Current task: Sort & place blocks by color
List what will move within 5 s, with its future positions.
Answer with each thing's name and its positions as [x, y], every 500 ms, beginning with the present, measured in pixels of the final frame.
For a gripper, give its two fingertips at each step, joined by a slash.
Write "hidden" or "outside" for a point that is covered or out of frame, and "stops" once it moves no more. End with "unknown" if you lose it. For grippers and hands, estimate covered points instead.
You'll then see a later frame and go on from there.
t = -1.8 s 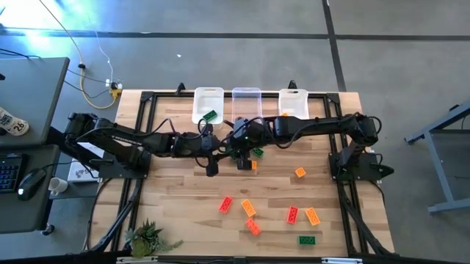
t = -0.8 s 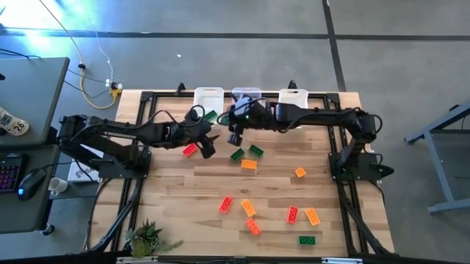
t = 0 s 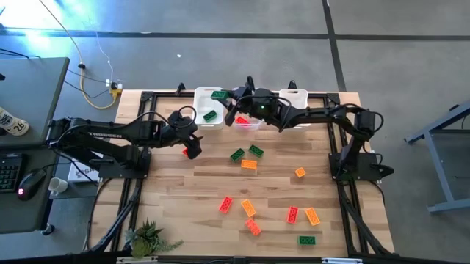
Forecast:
green brick: [219, 95] [211, 100] [211, 112] stops
red brick: [190, 150] [190, 150] [190, 150] [190, 150] [190, 150] hidden hidden hidden hidden hidden [211, 165]
robot's left gripper: [197, 127]/[202, 137] [196, 127]/[202, 137] [196, 127]/[202, 137] [195, 129]/[201, 139] [190, 137]/[196, 146] [188, 143]/[195, 151] [187, 145]/[194, 153] [185, 147]/[192, 155] [187, 149]/[190, 153] [188, 152]/[191, 156] [204, 160]/[205, 164]
robot's right gripper: [217, 98]/[220, 93] [209, 103]/[211, 99] [210, 113]/[212, 109] [209, 116]/[215, 106] [217, 115]/[222, 104] [226, 115]/[230, 103] [228, 111]/[233, 99] [232, 115]/[237, 102] [237, 123]/[240, 109] [243, 125]/[246, 111] [252, 134]/[255, 119]

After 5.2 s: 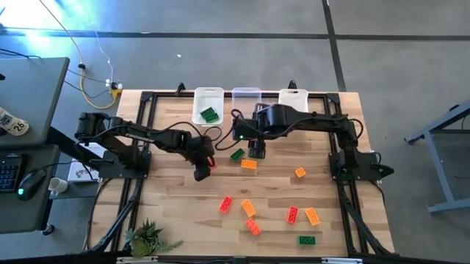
red brick: [211, 165] [220, 172] hidden hidden hidden hidden hidden hidden hidden hidden hidden
robot's left gripper: [208, 165]/[209, 169] [219, 171]/[219, 175] [228, 170]/[227, 174] [234, 167]/[233, 171] [237, 164]/[235, 168] [237, 164]/[234, 169] [239, 160]/[236, 167] [238, 149]/[236, 157] [235, 143]/[235, 152] [233, 136]/[234, 145] [226, 139]/[229, 148]
robot's right gripper: [254, 139]/[256, 125] [253, 154]/[253, 140] [246, 169]/[241, 155] [243, 174]/[236, 159] [239, 172]/[234, 161] [238, 168]/[237, 164] [240, 165]/[238, 161] [247, 153]/[246, 149] [253, 128]/[254, 124] [254, 110]/[255, 107] [252, 111]/[253, 108]

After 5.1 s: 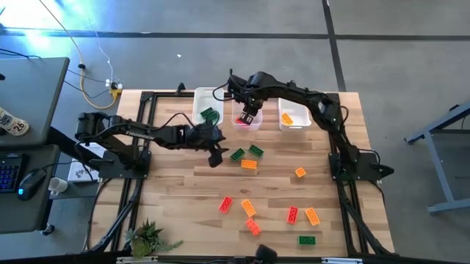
robot's left gripper: [226, 139]/[228, 149] [225, 140]/[228, 150] [224, 137]/[227, 147] [222, 132]/[226, 142] [218, 120]/[223, 129] [221, 120]/[225, 130] stops
robot's right gripper: [252, 112]/[254, 109] [250, 113]/[252, 107] [250, 116]/[253, 108] [253, 125]/[255, 117] [267, 125]/[269, 117] [288, 134]/[293, 126] [296, 156]/[303, 151] [299, 166]/[307, 160] [296, 169]/[306, 164] [296, 174]/[306, 168] [297, 174]/[306, 167]

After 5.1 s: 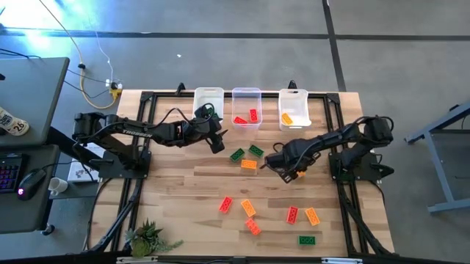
small orange brick: [300, 172] [300, 172] [299, 174] [297, 175] hidden [280, 114] hidden hidden hidden hidden hidden
robot's left gripper: [223, 120]/[227, 130] [223, 119]/[227, 129] [226, 124]/[229, 134] [230, 132]/[231, 142] [226, 135]/[230, 143] [229, 134]/[233, 143] [227, 141]/[232, 149] [229, 146]/[234, 154] [230, 148]/[235, 156] [232, 147]/[237, 155] [234, 152]/[238, 160]
robot's right gripper: [297, 173]/[306, 166] [298, 175]/[306, 167] [299, 177]/[303, 174] [287, 176]/[291, 174] [277, 140]/[281, 138] [282, 109]/[286, 107] [286, 116]/[289, 113] stops

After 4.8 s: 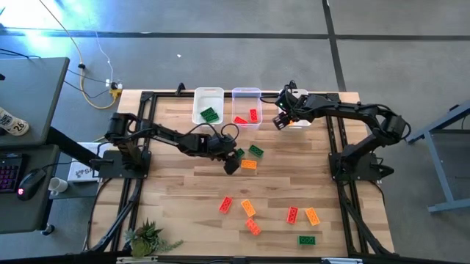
green brick: [237, 155] [237, 153] [237, 151] [235, 147] [234, 144] [223, 125] hidden hidden hidden hidden hidden
robot's left gripper: [233, 151]/[238, 159] [233, 150]/[237, 158] [231, 150]/[236, 158] [234, 152]/[236, 156] [231, 146]/[233, 150] [219, 125]/[222, 129] [205, 107]/[209, 111] [205, 106]/[209, 110] [204, 105]/[210, 111] [209, 106]/[215, 112] [213, 116]/[218, 123]
robot's right gripper: [284, 117]/[292, 113] [284, 117]/[292, 112] [283, 118]/[291, 113] [283, 116]/[291, 112] [278, 119]/[286, 114] [271, 132]/[278, 126] [268, 140]/[274, 134] [267, 141]/[274, 135] [266, 148]/[273, 141] [268, 170]/[273, 163] [277, 185]/[285, 181]

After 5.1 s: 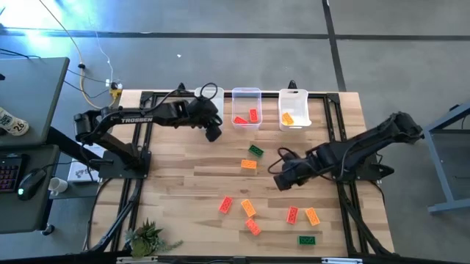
red brick: [292, 215] [292, 215] [292, 215] hidden hidden hidden hidden hidden [250, 134] [250, 105] [250, 108]
robot's left gripper: [214, 117]/[219, 125] [214, 120]/[219, 127] [213, 127]/[218, 134] [215, 132]/[219, 140] [215, 133]/[219, 141] [215, 133]/[219, 141] [212, 134]/[217, 142] [213, 135]/[217, 143] [213, 136]/[218, 144] [214, 145]/[219, 153] [215, 154]/[218, 162]
robot's right gripper: [280, 187]/[289, 184] [292, 197]/[303, 195] [295, 209]/[305, 209] [289, 215]/[300, 215] [289, 215]/[300, 215] [290, 214]/[297, 215] [283, 205]/[288, 205] [266, 178]/[270, 176] [246, 137]/[249, 134] [245, 109]/[249, 105] [244, 112]/[248, 108]

